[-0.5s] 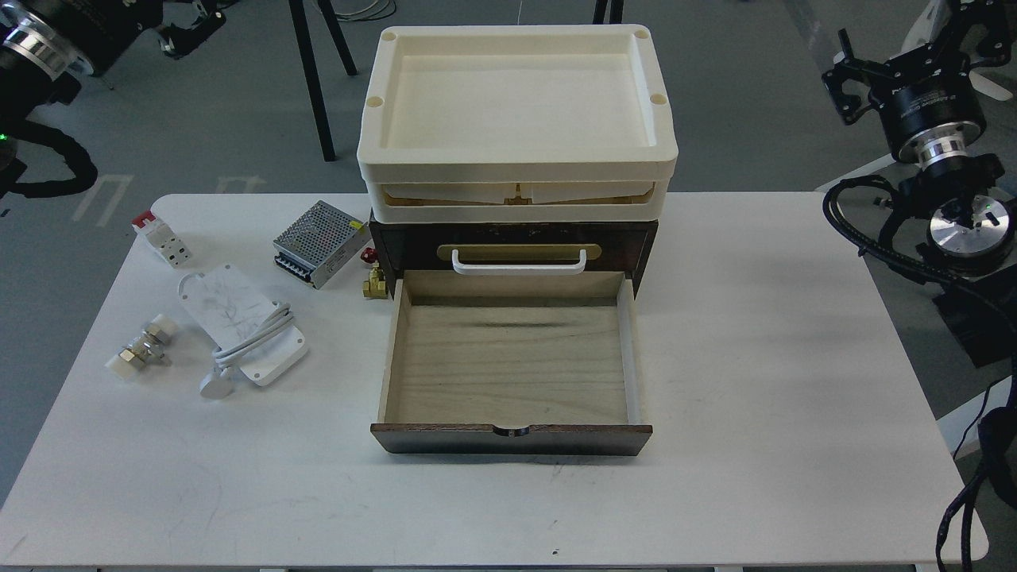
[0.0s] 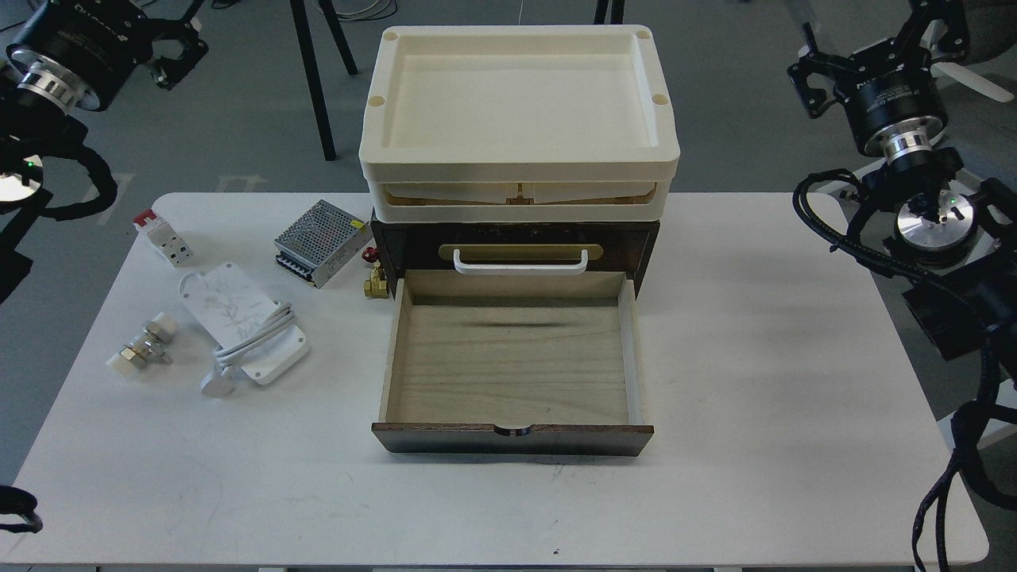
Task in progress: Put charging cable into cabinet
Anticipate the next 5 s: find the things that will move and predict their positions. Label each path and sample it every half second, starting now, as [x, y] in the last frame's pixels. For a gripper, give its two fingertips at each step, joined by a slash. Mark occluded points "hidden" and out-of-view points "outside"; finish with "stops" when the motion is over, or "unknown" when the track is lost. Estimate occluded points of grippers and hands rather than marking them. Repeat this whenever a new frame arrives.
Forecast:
white power strip with cable: [242, 327] [242, 327] [242, 327] [242, 327] [242, 327] [242, 327] [242, 327] [241, 328] [240, 332] [245, 331] [377, 302]
robot's left gripper: outside outside [319, 179]/[290, 197] [302, 309]/[258, 287] [269, 315]/[232, 294] [265, 337]/[235, 319] [278, 337]/[249, 318] [259, 329]/[255, 327] [262, 341]/[262, 341] [243, 317]/[243, 317] [350, 276]/[350, 276]
robot's right gripper: outside/[812, 24] outside/[835, 24] [943, 21]/[850, 64] [942, 29]/[849, 71] [971, 49]/[877, 90] [976, 70]/[883, 109] [989, 76]/[894, 114] [990, 77]/[895, 114] [990, 83]/[896, 120] [998, 88]/[904, 124] [1001, 91]/[906, 127]

